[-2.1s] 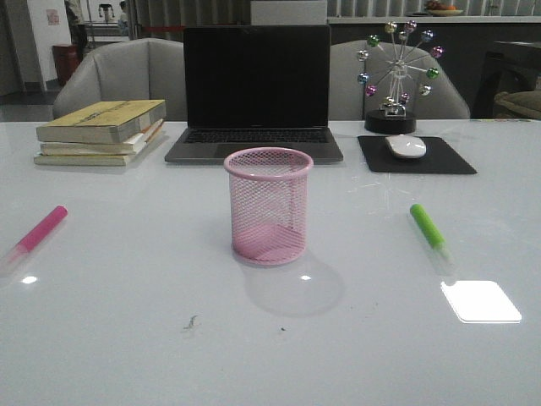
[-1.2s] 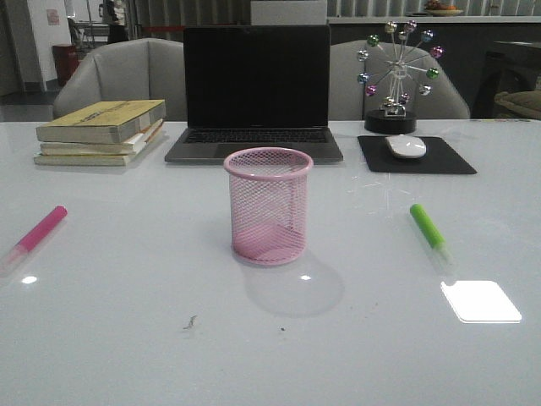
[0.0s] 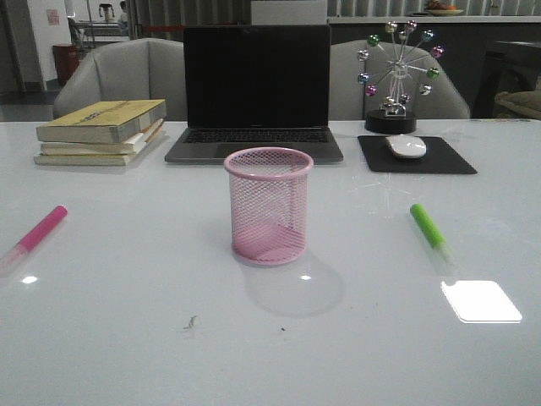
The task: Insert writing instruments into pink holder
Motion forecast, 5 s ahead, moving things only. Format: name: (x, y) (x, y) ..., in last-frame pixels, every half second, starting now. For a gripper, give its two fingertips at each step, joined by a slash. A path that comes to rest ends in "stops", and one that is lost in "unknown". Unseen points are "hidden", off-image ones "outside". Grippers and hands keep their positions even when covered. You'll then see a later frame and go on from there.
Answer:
green highlighter pen: (433, 235) (433, 235) (433, 235) (433, 235) (433, 235) (433, 235) (433, 235) (439, 236) (450, 226) (404, 157) (319, 63)
robot's right gripper: outside outside outside outside (526, 94)/outside (451, 175)/(503, 177) (418, 195)/(463, 196) (415, 231)/(460, 232) (426, 232)/(449, 233) (372, 124)/(393, 125) (287, 32)/(311, 33)

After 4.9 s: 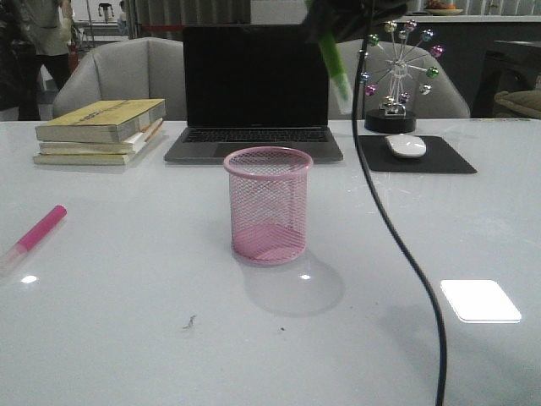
green highlighter pen: (330, 55) (264, 101) (264, 154) (264, 189) stops
pink highlighter pen: (32, 239) (32, 239) (32, 239) (32, 239) (32, 239) (32, 239) (32, 239) (32, 239) (32, 239) (31, 239) (18, 241)
robot's left gripper: outside outside outside outside outside outside outside outside (8, 161)/(49, 159) (19, 233)/(58, 231) (23, 231)/(53, 229)
robot's right gripper: (306, 36)/(329, 37) (247, 87)/(270, 85) (244, 128)/(275, 124) (333, 89)/(366, 88) outside outside outside outside outside outside outside

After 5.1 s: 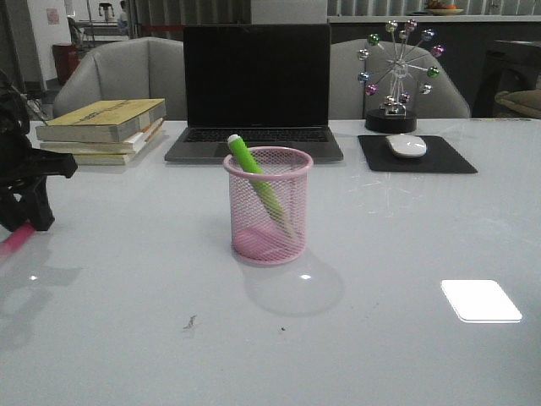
pink highlighter pen: (14, 241) (58, 155) (101, 69) (207, 46) (266, 94) (280, 145) (281, 188) stops
robot's left gripper: (27, 231)/(47, 230) (27, 227)/(44, 226) (96, 54)/(112, 54) outside (287, 69)/(306, 69) (285, 92)/(315, 93) (254, 7)/(291, 7) outside outside outside outside

